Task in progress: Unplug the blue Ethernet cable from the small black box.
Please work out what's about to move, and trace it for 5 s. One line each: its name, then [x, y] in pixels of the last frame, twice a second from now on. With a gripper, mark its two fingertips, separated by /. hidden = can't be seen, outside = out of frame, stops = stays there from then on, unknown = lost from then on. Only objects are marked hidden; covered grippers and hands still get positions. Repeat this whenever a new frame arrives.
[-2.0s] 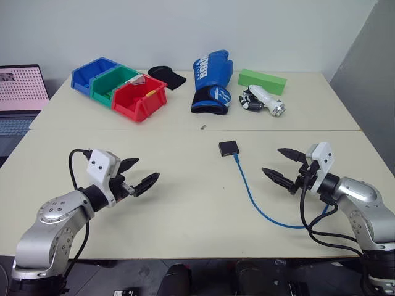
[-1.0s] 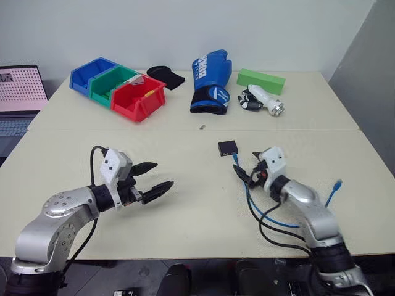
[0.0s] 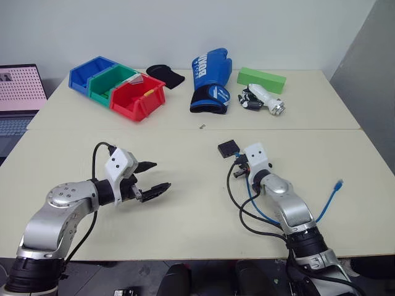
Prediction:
small black box: [228, 149] [210, 165] [191, 182] [183, 188] [181, 186] [180, 189] [184, 189] [185, 189] [186, 189] [186, 190] [186, 192]
blue Ethernet cable: [283, 205] [279, 202] [275, 200] [273, 199] [272, 197] [273, 199] [275, 200] [276, 201] stops
left gripper: [157, 164]/[171, 184] [168, 168]/[179, 186] [179, 172]/[187, 189] [181, 176]/[188, 188] [185, 181]/[186, 187] [183, 184]/[185, 191] [186, 184]/[187, 192] [187, 184]/[188, 193] [187, 184]/[188, 193] [187, 184]/[188, 195] [187, 186]/[188, 198]
right gripper: [241, 155]/[236, 157] [223, 163]/[221, 166] [205, 170]/[206, 175] [197, 173]/[199, 179] [196, 171]/[198, 178] [202, 169]/[209, 192] [204, 164]/[206, 192] [204, 166]/[201, 189] [203, 171]/[198, 191] [202, 176]/[197, 196] [201, 178]/[196, 199]

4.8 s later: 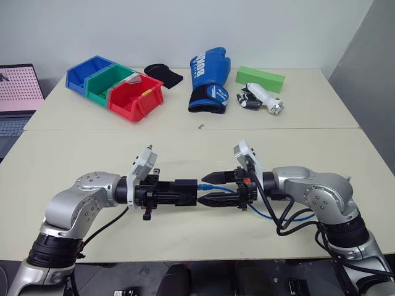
small black box: [186, 192] [187, 192] [186, 190] [186, 187] [185, 186] [187, 186] [188, 189] [184, 186] [180, 184] [177, 173] [133, 138]
blue Ethernet cable: [276, 203] [277, 203] [277, 201] [276, 200] [276, 200] [276, 200] [283, 199] [295, 197] [306, 195] [310, 195] [310, 195]
left gripper: [187, 186]/[188, 197] [188, 186]/[189, 198] [188, 184]/[189, 195] [188, 181]/[188, 191] [187, 180]/[187, 191] [189, 181]/[189, 191] [189, 184]/[189, 194] [186, 181]/[186, 191] [182, 179]/[183, 187] [178, 169]/[180, 176] [133, 132]/[139, 137]
right gripper: [201, 179]/[197, 200] [200, 177]/[196, 197] [203, 170]/[197, 189] [206, 163]/[198, 180] [206, 170]/[200, 187] [201, 178]/[197, 189] [202, 183]/[200, 189] [223, 167]/[221, 172] [244, 150]/[242, 155] [256, 146]/[249, 152] [229, 137]/[222, 157]

